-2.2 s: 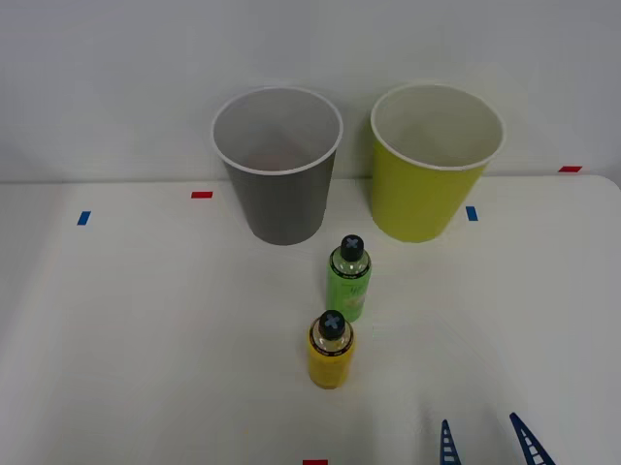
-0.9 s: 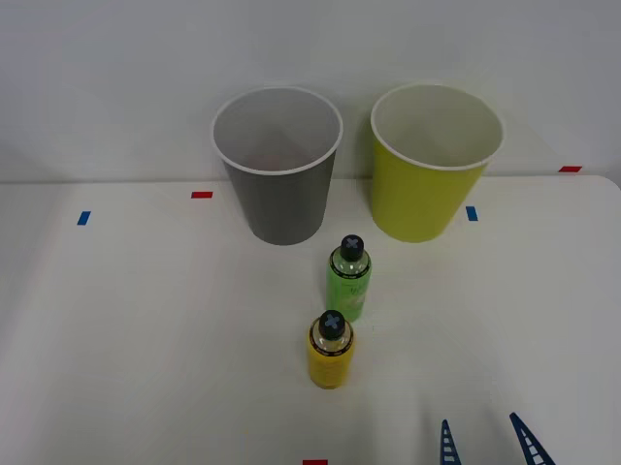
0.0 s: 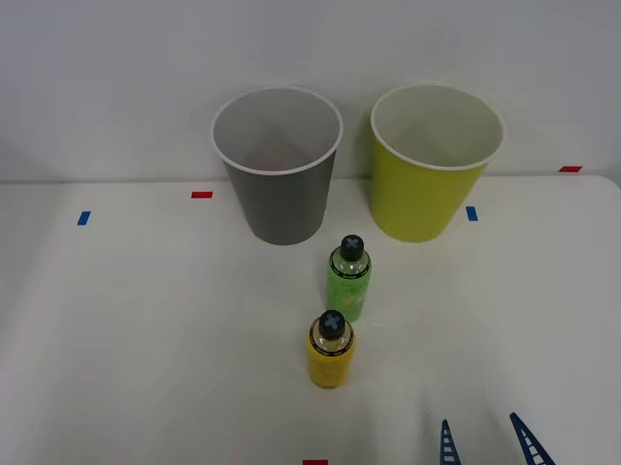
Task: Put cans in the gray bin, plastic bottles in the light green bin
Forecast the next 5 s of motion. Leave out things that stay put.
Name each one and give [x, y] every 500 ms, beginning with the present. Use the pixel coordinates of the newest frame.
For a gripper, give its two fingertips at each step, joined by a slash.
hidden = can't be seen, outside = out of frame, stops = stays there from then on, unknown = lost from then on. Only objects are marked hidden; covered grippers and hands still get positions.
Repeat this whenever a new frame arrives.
robot gripper with blue fingers: [444, 419]/[512, 414] [443, 424]/[510, 416] [428, 424]/[495, 402] [404, 413]/[470, 378] [378, 397]/[442, 354] [353, 382]/[414, 330] [329, 372]/[387, 317] [306, 363]/[360, 307] [286, 356]/[342, 300] [281, 354]/[335, 298] [277, 352]/[329, 295]

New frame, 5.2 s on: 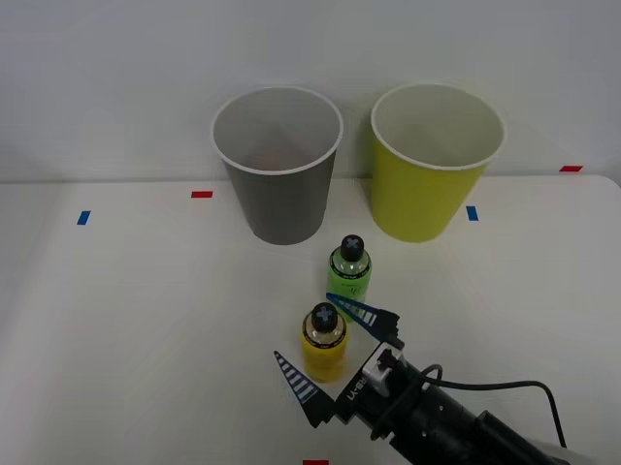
yellow-labeled plastic bottle with black cap: [324, 344] [323, 346] [334, 350] [374, 334] [437, 277] [499, 221] [530, 165] [514, 108] [498, 52] [469, 54] [425, 132]
robot gripper with blue fingers: [275, 352]/[327, 294] [284, 343]/[319, 304] [303, 337]/[332, 311] [346, 312]/[385, 293] [415, 247]/[455, 237] [484, 181]/[525, 181] [520, 120]/[561, 126] [504, 66]/[544, 74] [489, 12]/[528, 21] [455, 19]/[493, 28] [427, 17]/[477, 28]

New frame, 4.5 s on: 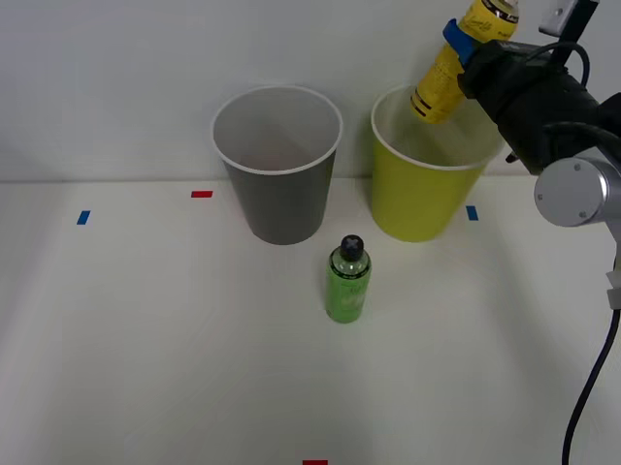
yellow-labeled plastic bottle with black cap: [467, 54] [422, 138] [422, 170] [434, 173] stops
robot gripper with blue fingers: [453, 19]/[491, 28] [425, 16]/[476, 28] [433, 18]/[489, 33] [485, 45]/[539, 64] [543, 121]/[605, 136] [537, 196]/[616, 201] [522, 261]/[593, 274] [501, 305]/[572, 321] [471, 336]/[549, 338] [457, 375]/[539, 363] [479, 398]/[563, 393]

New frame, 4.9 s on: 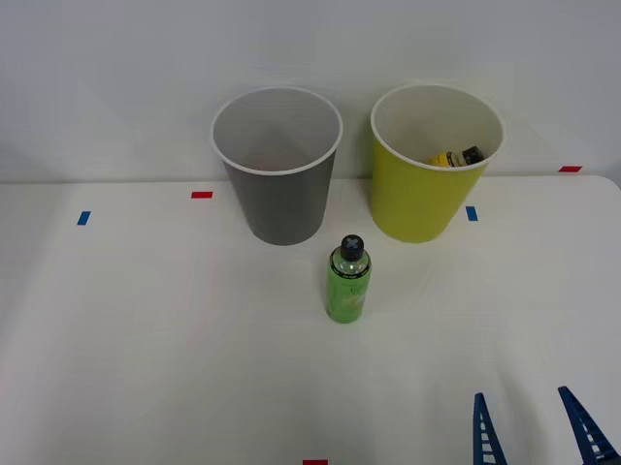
robot gripper with blue fingers: [479, 393]/[562, 387] [478, 411]/[566, 407] [472, 423]/[567, 420] [468, 419]/[564, 416] stops

